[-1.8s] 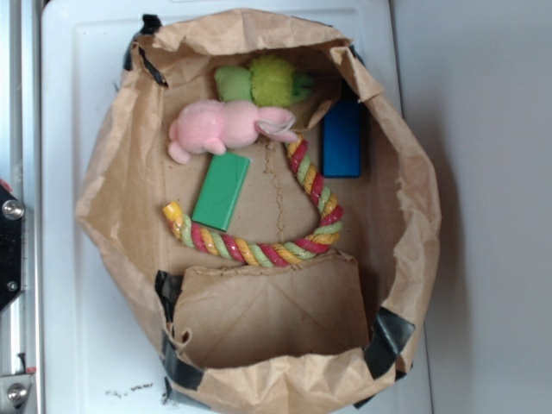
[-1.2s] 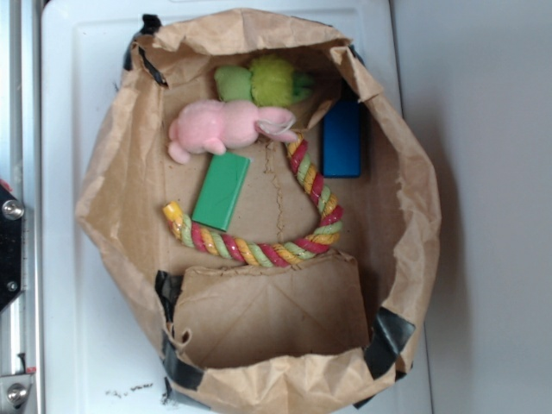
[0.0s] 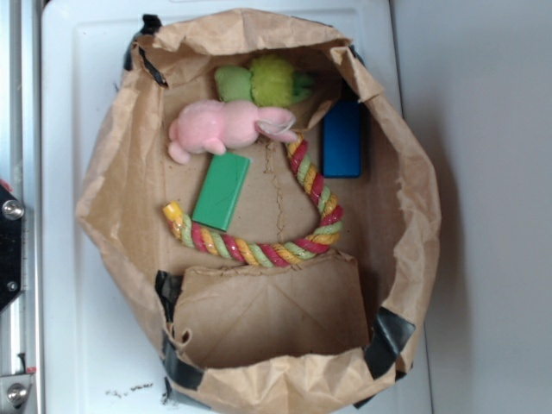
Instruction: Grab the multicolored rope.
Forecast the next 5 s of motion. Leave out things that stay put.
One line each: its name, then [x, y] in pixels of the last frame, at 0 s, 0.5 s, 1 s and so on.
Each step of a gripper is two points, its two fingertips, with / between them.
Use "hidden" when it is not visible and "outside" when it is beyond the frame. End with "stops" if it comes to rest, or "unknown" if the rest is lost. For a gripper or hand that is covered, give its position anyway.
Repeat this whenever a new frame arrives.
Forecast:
robot gripper: outside outside outside outside outside outside outside [110, 242]/[132, 388] [161, 188]/[185, 353] [189, 171]/[208, 330] [210, 170]/[218, 321]

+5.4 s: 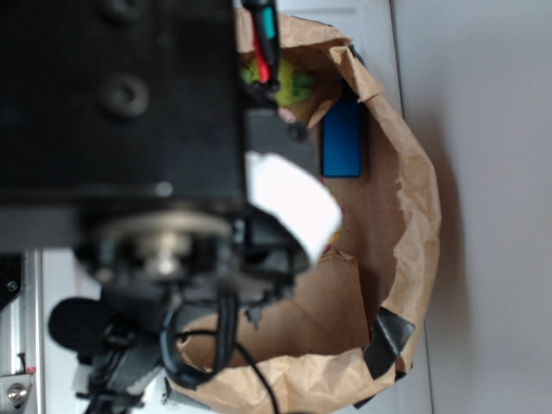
robot gripper: [226, 168]/[226, 315] [234, 166]/[232, 306] [241, 164]/[237, 298] [254, 170]/[247, 295] [267, 177]/[257, 293] [265, 198]/[250, 318] [263, 211]/[246, 332] [287, 211]/[271, 327] [313, 206]/[297, 316] [329, 193]/[313, 299] [273, 181]/[259, 276]

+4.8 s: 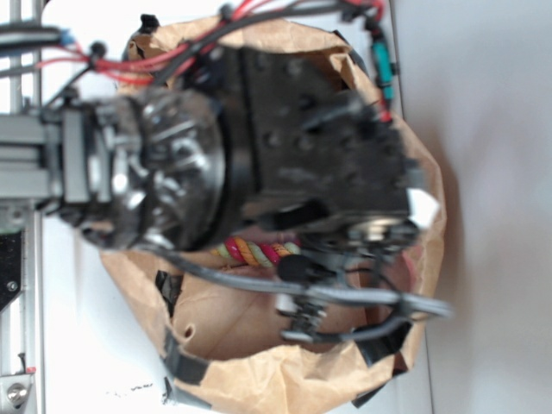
multicolored twisted rope: [274, 224] [274, 224] [274, 224] [274, 224] [274, 224] [274, 224] [275, 225] [276, 226] [278, 224] [279, 216] [276, 198]
robot gripper: [310, 190]/[295, 289] [269, 183]/[256, 277] [263, 185]/[252, 278] [261, 185]/[250, 283] [280, 211]/[272, 302] [295, 216]/[289, 295] [308, 227]/[305, 281] [309, 241]/[309, 266] [304, 241]/[304, 266] [306, 231]/[306, 258] [312, 207]/[314, 240]

